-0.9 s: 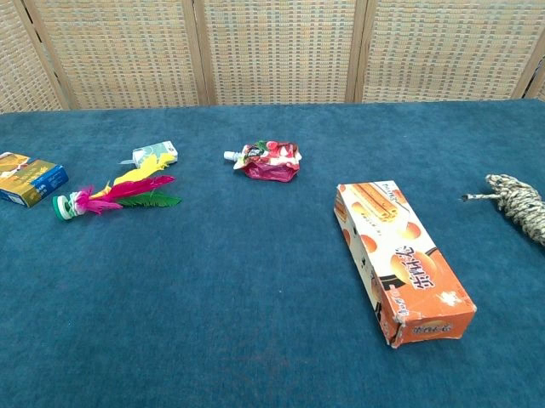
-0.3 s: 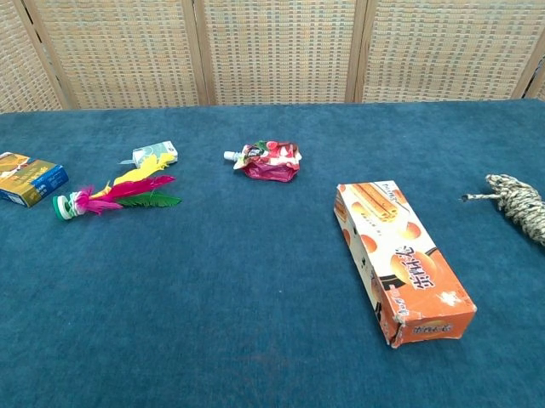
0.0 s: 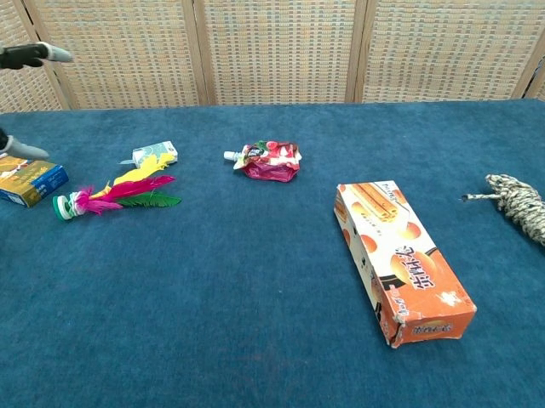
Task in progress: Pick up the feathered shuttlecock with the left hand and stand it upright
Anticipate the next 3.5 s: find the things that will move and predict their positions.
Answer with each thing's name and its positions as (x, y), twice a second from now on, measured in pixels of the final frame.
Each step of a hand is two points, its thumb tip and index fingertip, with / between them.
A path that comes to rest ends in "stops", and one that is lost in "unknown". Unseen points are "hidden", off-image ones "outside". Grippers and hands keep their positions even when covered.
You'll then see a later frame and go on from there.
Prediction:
colorful feathered shuttlecock: (120, 190) (120, 190) (120, 190) (119, 192) (126, 177) (170, 142) (174, 167) (162, 170)
left robot hand: (46, 156)/(71, 58) (132, 170)/(143, 135) (150, 190)/(158, 170) (152, 184)/(155, 173) (147, 153)/(147, 143) (145, 107)/(142, 89) (161, 130)/(160, 113) (135, 145)/(134, 125)

